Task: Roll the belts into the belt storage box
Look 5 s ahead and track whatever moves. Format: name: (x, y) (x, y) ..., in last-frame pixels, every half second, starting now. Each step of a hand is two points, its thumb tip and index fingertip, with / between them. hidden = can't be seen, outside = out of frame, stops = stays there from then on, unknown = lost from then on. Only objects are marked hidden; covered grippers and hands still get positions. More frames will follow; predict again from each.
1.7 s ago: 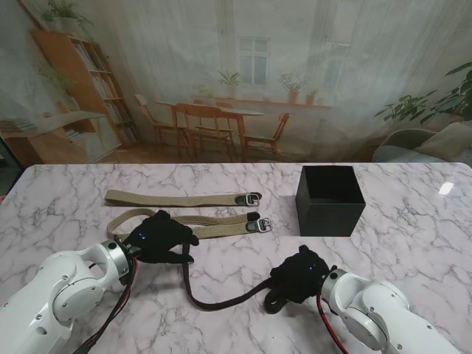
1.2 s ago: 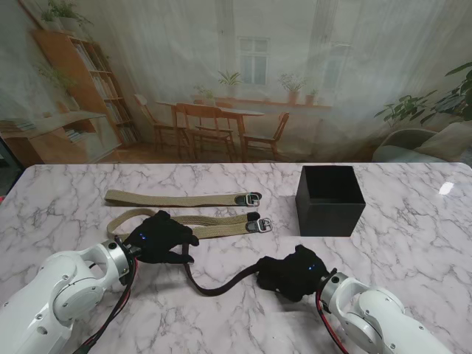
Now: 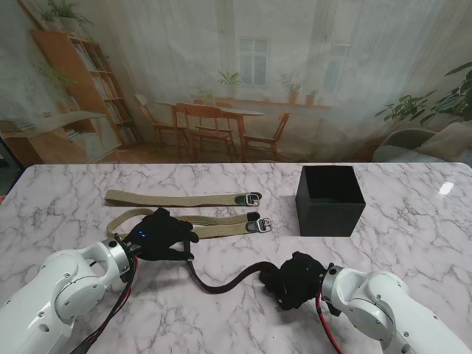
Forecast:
left robot hand: (192, 257)/(197, 240) (192, 257)/(196, 240) (192, 258)/(196, 241) (193, 259)/(197, 242) (194, 260)/(198, 243) (194, 260)/(198, 244) (195, 261)/(199, 245) (199, 264)/(204, 247) (204, 268)/(214, 248) (207, 265)/(219, 253) (208, 263)/(220, 257)
right robot hand: (274, 291)/(264, 274) (276, 291)/(266, 272) (276, 289)/(268, 269) (273, 289)/(270, 262) (270, 290)/(269, 259) (274, 297)/(273, 261) (273, 294)/(270, 273) (272, 294)/(267, 272) (267, 292)/(263, 272) (264, 293)/(260, 274) (260, 293)/(254, 275)

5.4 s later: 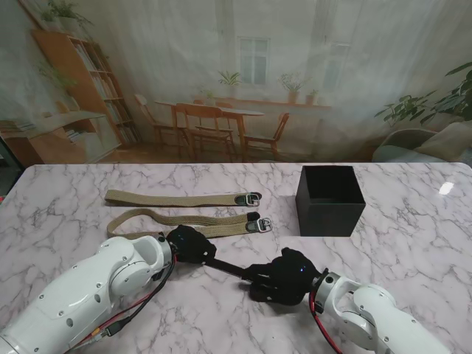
left robot hand: (205, 263)/(213, 258) (197, 270)/(206, 264) (201, 289)/(210, 283) (218, 304)/(229, 300) (229, 315)/(242, 302) (233, 314)/(247, 296) (234, 312)/(247, 292) stops
right robot hand: (257, 291)/(244, 275) (260, 286)/(257, 257) (260, 284)/(261, 260) (255, 282)/(256, 256) (253, 280)/(254, 256) (252, 279)/(254, 259) (252, 277)/(255, 263) (247, 275)/(251, 259) (246, 273)/(252, 254) (256, 291)/(263, 248) (249, 306)/(257, 257)

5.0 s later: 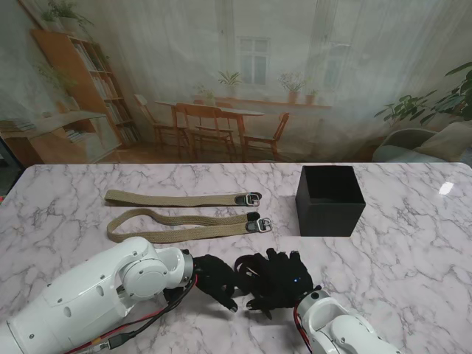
dark brown belt: (260, 279) (262, 278) (263, 274) (263, 277) (263, 277) (274, 249) (294, 200) (320, 169) (330, 168) (330, 176) (330, 184)
left robot hand: (235, 310)/(247, 291) (235, 309)/(246, 289) (227, 308)/(240, 288) (209, 305)/(222, 285) (198, 294)/(209, 271) (182, 269)/(186, 248) (174, 260)/(172, 243) (171, 259)/(167, 244) stops
right robot hand: (249, 306)/(257, 257) (252, 302)/(249, 256) (260, 294)/(251, 256) (260, 294)/(258, 254) (263, 294)/(261, 257) (274, 265)/(272, 230) (295, 215)/(294, 182) (321, 181)/(318, 151) (326, 174)/(325, 151) (321, 174)/(322, 159) (318, 175)/(321, 166)

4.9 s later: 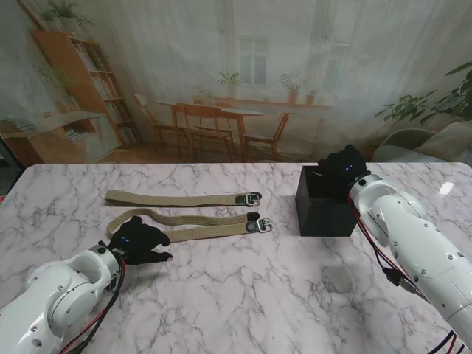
dark brown belt: (330, 181) (329, 194) (328, 202) stops
left robot hand: (171, 258)/(167, 243) (172, 259)/(169, 244) (172, 258)/(168, 244) (171, 256)/(167, 241) (168, 252)/(164, 237) (163, 249)/(160, 232) (148, 244)/(146, 224) (135, 243)/(136, 224) (129, 246)/(132, 229) (124, 248)/(128, 233) (123, 247)/(128, 234)
right robot hand: (317, 174)/(321, 164) (318, 183)/(325, 164) (316, 181)/(324, 157) (305, 191)/(314, 169) (290, 218)/(299, 198) (282, 234)/(291, 215) (285, 231)/(294, 213) (287, 230)/(296, 212) stops

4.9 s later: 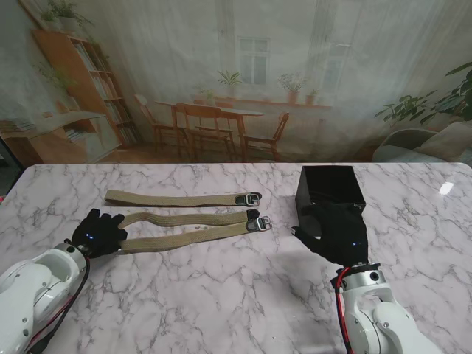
khaki woven belt: (187, 229) (192, 226) (204, 227) (214, 229) (218, 232) (224, 237) (232, 243) (245, 260) (247, 260) (245, 259) (241, 259)
left robot hand: (120, 249)/(125, 236) (135, 235)/(141, 226) (162, 235)/(169, 227) (182, 240)/(190, 232) (182, 237)/(189, 228) (180, 239)/(187, 230) (177, 246)/(184, 237) (178, 261)/(186, 251) (180, 282)/(193, 258) (172, 280)/(183, 264) (160, 272)/(168, 264)
right robot hand: (293, 230)/(302, 211) (272, 243)/(276, 218) (241, 243)/(243, 209) (215, 243)/(215, 219) (221, 258)/(223, 233) (238, 265)/(239, 242) (263, 265)/(262, 246) (281, 271)/(278, 255) (283, 272)/(280, 257) stops

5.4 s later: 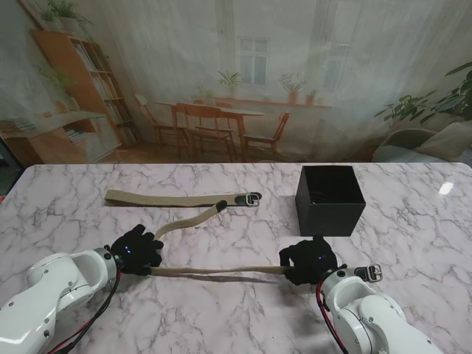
khaki woven belt: (236, 259) (234, 260) (229, 261) (222, 265) (208, 273) (198, 282) (197, 282) (196, 281) (193, 274) (190, 269) (190, 269)
left robot hand: (150, 273)/(158, 264) (147, 272)/(155, 264) (144, 267)/(152, 259) (128, 268)/(135, 260) (97, 271)/(105, 262) (83, 276)/(89, 267) (83, 276)/(90, 266) (83, 274)/(89, 264) (84, 270)/(90, 260) (89, 264)/(94, 250) (95, 257)/(100, 236)
right robot hand: (285, 274)/(283, 260) (282, 274)/(280, 261) (281, 275)/(278, 262) (278, 277)/(276, 265) (276, 282)/(274, 269) (276, 290)/(275, 276) (285, 289)/(284, 271) (298, 296)/(294, 277) (288, 282)/(282, 269) (284, 268)/(280, 255) (295, 254)/(283, 243)

